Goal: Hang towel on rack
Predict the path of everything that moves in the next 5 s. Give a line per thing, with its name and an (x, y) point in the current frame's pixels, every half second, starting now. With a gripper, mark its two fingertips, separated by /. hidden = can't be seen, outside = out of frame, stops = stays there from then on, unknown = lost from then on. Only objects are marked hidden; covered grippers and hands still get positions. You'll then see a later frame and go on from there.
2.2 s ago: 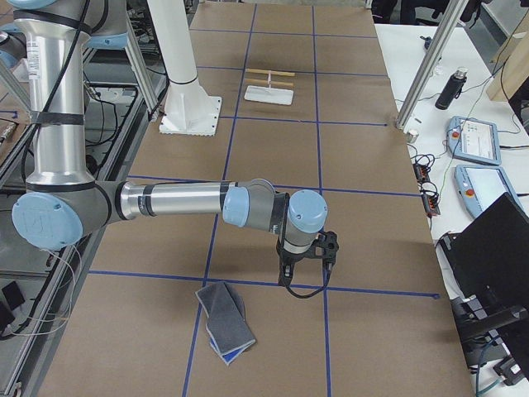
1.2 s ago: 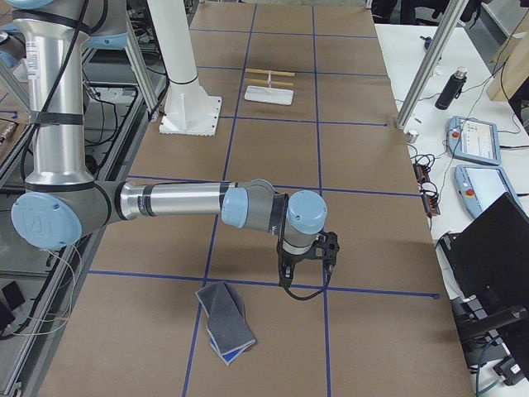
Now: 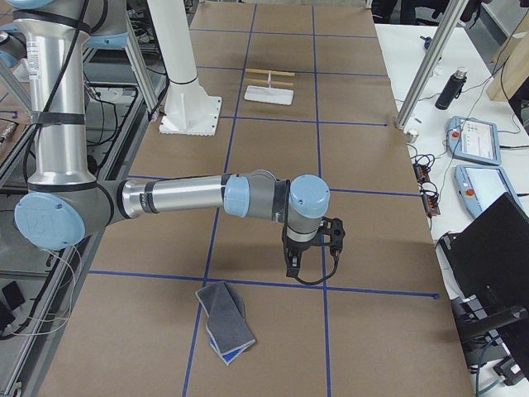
grey and blue towel: (226, 321) (226, 321) (226, 321) (226, 321) (226, 321) (226, 321) (226, 321) (228, 318) (257, 284) (304, 231) (343, 180)
right gripper: (291, 277)/(294, 270) (284, 280)/(287, 272) (270, 305)/(273, 297) (258, 330)/(261, 321) (251, 343)/(255, 333) (245, 355)/(249, 345) (244, 350)/(246, 346) (248, 342)/(249, 339) (277, 298)/(279, 295) (323, 232)/(326, 229) (361, 169)/(364, 166)

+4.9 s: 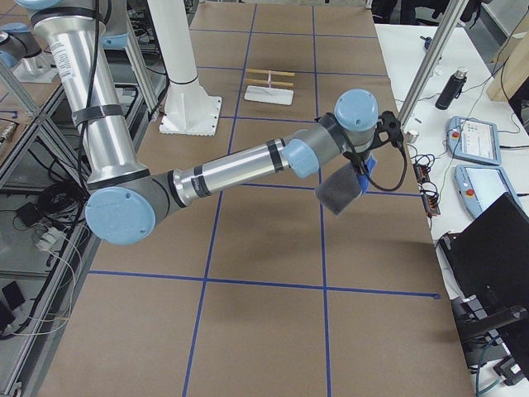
grey and blue towel: (345, 184) (333, 149) (321, 114) (307, 99) (298, 93) (297, 93) (295, 92) (289, 89) (279, 86) (272, 84) hidden
right gripper: (364, 174)/(366, 171) (344, 136)/(347, 134) (324, 98)/(327, 96) (307, 82)/(310, 80) (296, 76)/(299, 74) (293, 76)/(297, 74) (290, 76)/(295, 73) (291, 85)/(296, 82) (294, 97)/(299, 95) (308, 123)/(312, 120) (311, 129)/(316, 126)
left gripper: outside outside (327, 51)/(338, 50) (316, 61)/(328, 59) (308, 68)/(319, 67) (306, 69)/(314, 68) (304, 71)/(309, 70) (298, 67)/(302, 66) (289, 61)/(293, 61) (278, 60)/(281, 60) (280, 56)/(284, 56)

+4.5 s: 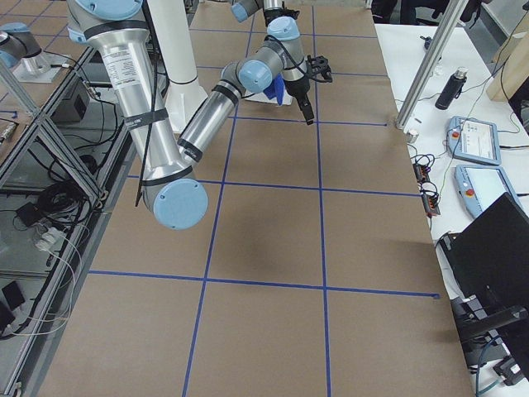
right gripper: (308, 125)/(312, 122) (312, 129)/(316, 126) (315, 134)/(320, 130) (318, 138)/(323, 134) (321, 141)/(326, 137) (324, 145)/(330, 141) (332, 188)/(341, 184) (326, 228)/(335, 225) (317, 256)/(326, 253) (309, 278)/(317, 276) (302, 285)/(308, 281)
left gripper: (277, 60)/(280, 60) (280, 56)/(284, 56) (282, 52)/(287, 53) (285, 49)/(291, 50) (288, 47)/(294, 48) (292, 43)/(298, 45) (304, 18)/(308, 20) outside outside outside outside

